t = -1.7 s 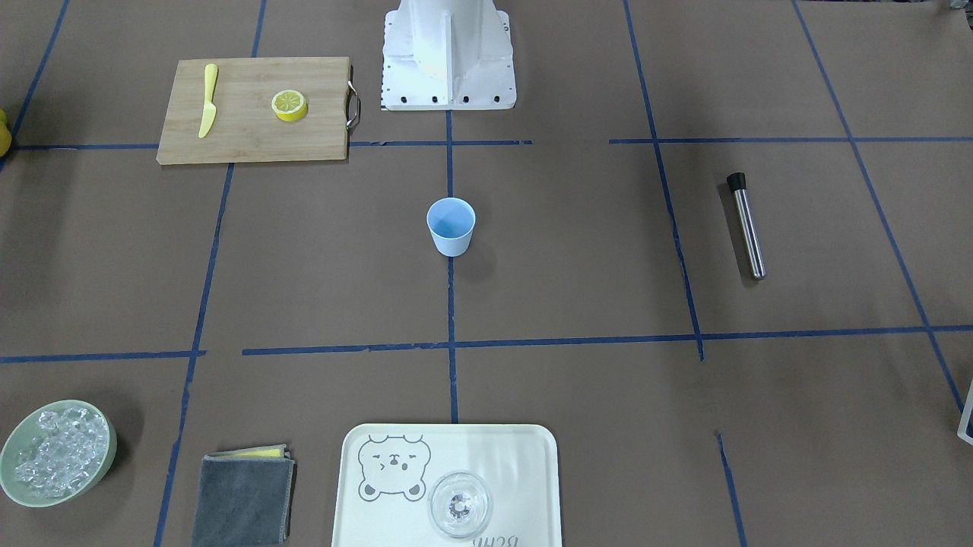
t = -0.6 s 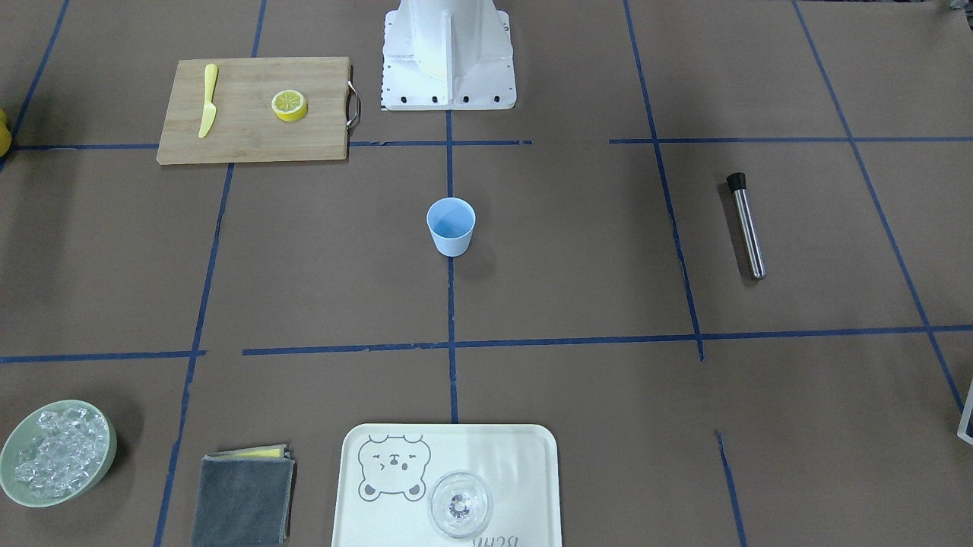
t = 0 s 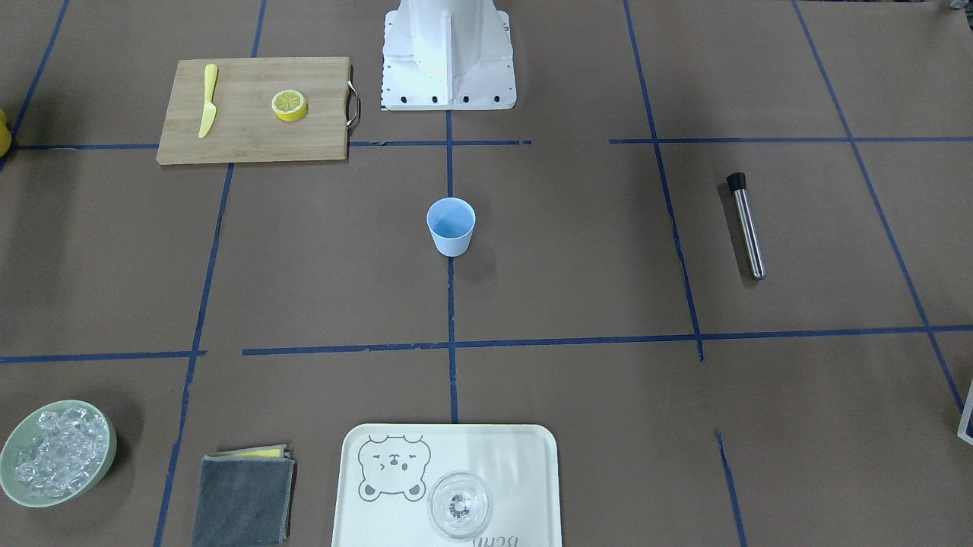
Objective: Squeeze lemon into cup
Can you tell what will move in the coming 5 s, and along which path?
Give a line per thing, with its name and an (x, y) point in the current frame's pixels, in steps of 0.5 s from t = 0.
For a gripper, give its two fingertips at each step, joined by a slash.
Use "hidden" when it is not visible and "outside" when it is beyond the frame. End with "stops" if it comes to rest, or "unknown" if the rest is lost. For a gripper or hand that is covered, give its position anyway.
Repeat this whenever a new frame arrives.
robot's right gripper: outside outside (57, 177)/(4, 182) (181, 133)/(130, 134) (260, 102)/(212, 104) (293, 85)/(248, 87) (307, 93)/(263, 94) (307, 97)/(263, 97) (309, 100)/(268, 100) (307, 103)/(269, 103) (300, 108)/(274, 108)

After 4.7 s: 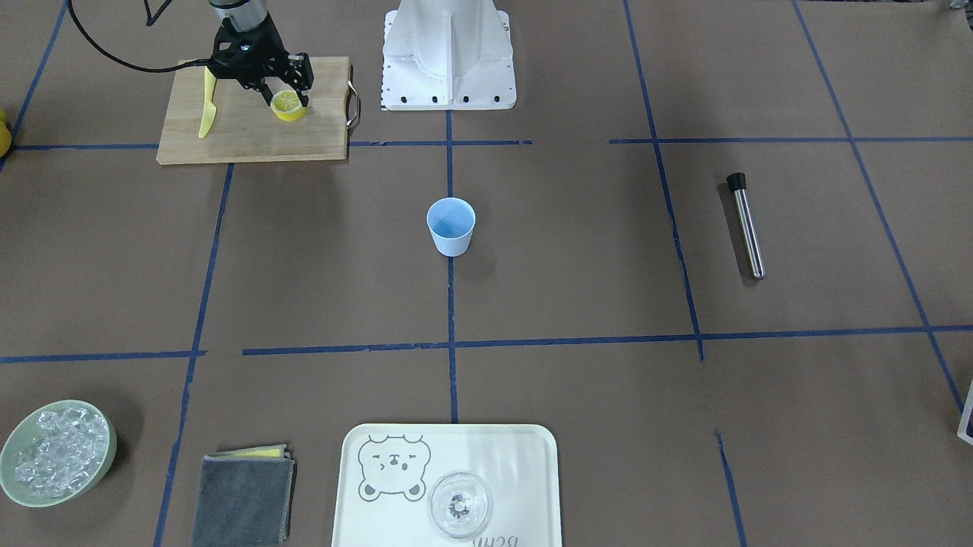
lemon slice: (287, 103) (286, 98) (285, 92) (284, 86) (342, 116) (407, 152) (424, 171) (435, 188) (446, 205) (449, 223) (450, 229)
robot's right gripper: (305, 105)/(270, 105) (299, 109)/(275, 109) (297, 108)/(273, 108) (300, 96)/(274, 95) (356, 121)/(330, 118) (427, 164)/(399, 159) (467, 203)/(439, 196) (467, 220)/(437, 211) (467, 218)/(435, 209) (470, 215)/(432, 205) (457, 200)/(412, 188)

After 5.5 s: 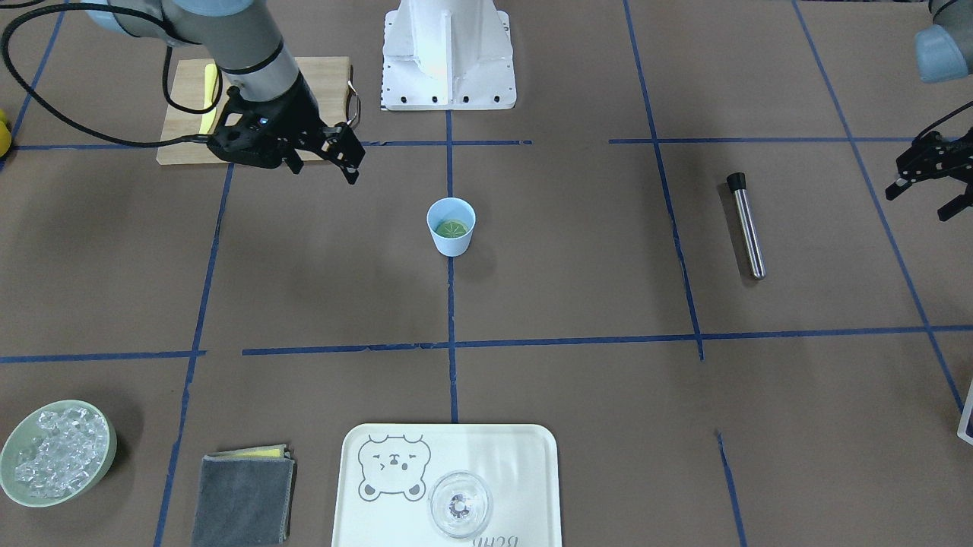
steel muddler with black tip: (746, 225) (746, 225) (746, 225) (746, 225) (727, 220) (694, 210) (661, 201) (590, 190) (505, 177) (460, 168) (459, 164)
robot's left gripper: (935, 216)/(889, 199) (821, 243)/(774, 233) (785, 258)/(741, 254) (771, 257)/(732, 253) (757, 256)/(737, 255) (749, 254)/(735, 253) (692, 234)/(676, 230) (566, 226)/(548, 218) (486, 205)/(466, 193) (469, 180)/(450, 167) (473, 168)/(452, 156)
robot's right gripper: (352, 181)/(301, 172) (261, 187)/(205, 181) (212, 186)/(155, 182) (207, 184)/(151, 181) (205, 183)/(148, 179) (201, 180)/(145, 176) (196, 181)/(139, 177) (189, 183)/(132, 178) (174, 186)/(118, 179) (163, 185)/(107, 178) (162, 185)/(106, 178)

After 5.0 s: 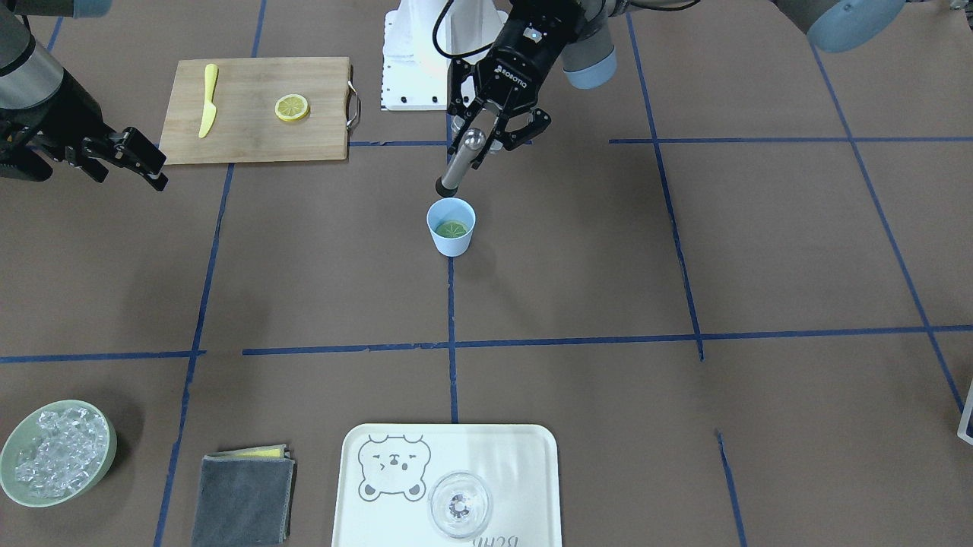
steel muddler with black tip: (459, 163) (452, 183) (448, 195) (447, 201) (452, 210) (448, 202) (441, 188) (458, 145) (513, 134) (620, 197) (694, 203)
robot's left gripper: (474, 167)/(454, 155) (457, 191)/(437, 181) (454, 196)/(435, 187) (453, 204)/(434, 195) (457, 216)/(439, 208) (457, 217)/(439, 210) (451, 205)/(433, 197) (444, 121)/(424, 110) (526, 123)/(503, 113) (641, 218)/(620, 209) (732, 260)/(714, 253)
robot's right gripper: (162, 185)/(106, 178) (162, 185)/(106, 177) (162, 185)/(106, 178) (162, 185)/(106, 177) (161, 184)/(105, 176) (161, 184)/(105, 176) (161, 184)/(105, 176) (156, 176)/(100, 168) (143, 174)/(89, 165) stops

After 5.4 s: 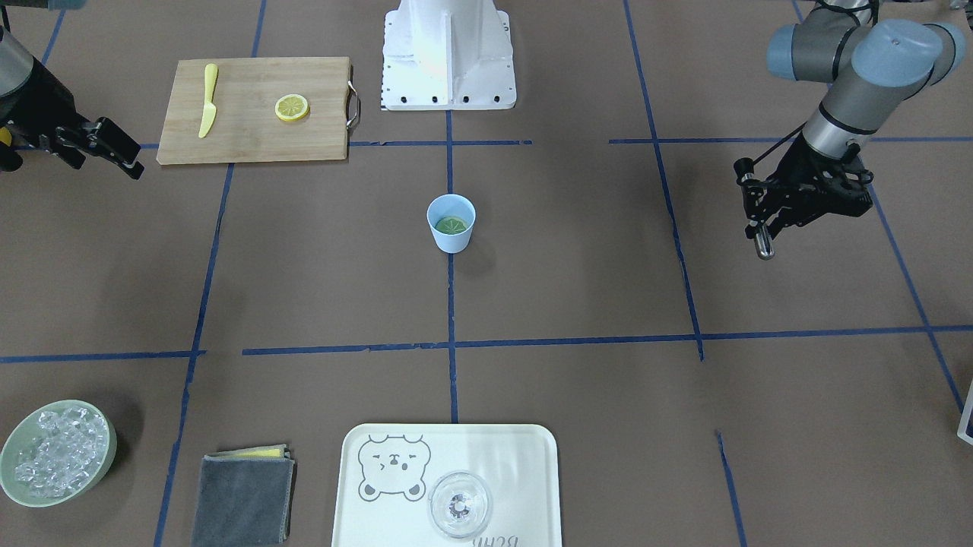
steel muddler with black tip: (754, 208) (752, 217) (750, 226) (750, 229) stops
robot's left gripper: (764, 241)/(748, 238) (764, 247)/(749, 248) (761, 258)/(746, 259) (762, 261)/(746, 261) (762, 262)/(747, 262) (762, 262)/(747, 263) (761, 263)/(746, 263) (764, 262)/(742, 263) (778, 255)/(738, 255) (876, 250)/(818, 243) outside/(948, 202)
robot's right gripper: (138, 174)/(83, 164) (136, 172)/(81, 162) (135, 167)/(80, 158) (135, 167)/(80, 158) (135, 167)/(80, 158) (135, 167)/(80, 158) (135, 166)/(80, 157) (135, 166)/(80, 157) (120, 168)/(64, 159) (11, 194)/outside outside

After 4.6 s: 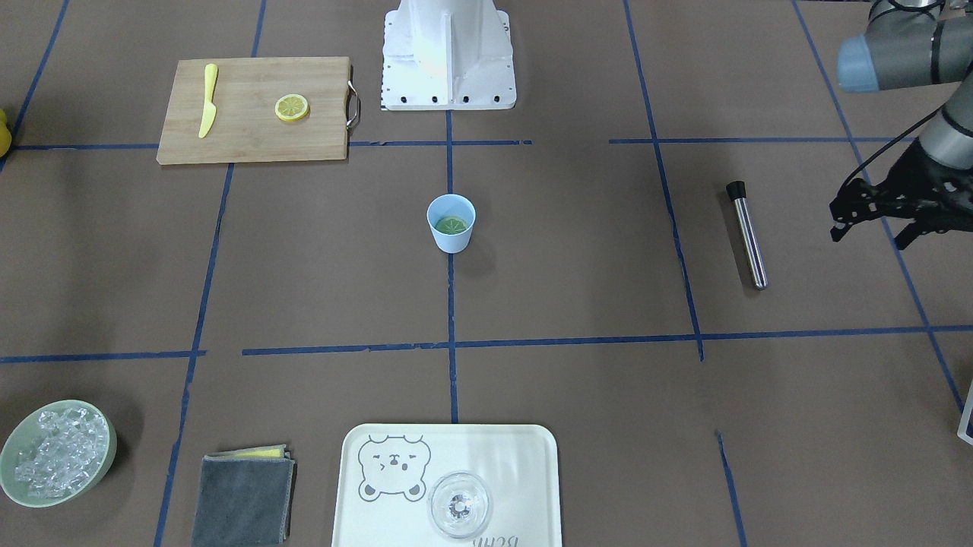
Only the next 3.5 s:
robot's left gripper: (890, 247)/(830, 240) outside/(962, 198) outside outside outside outside outside outside

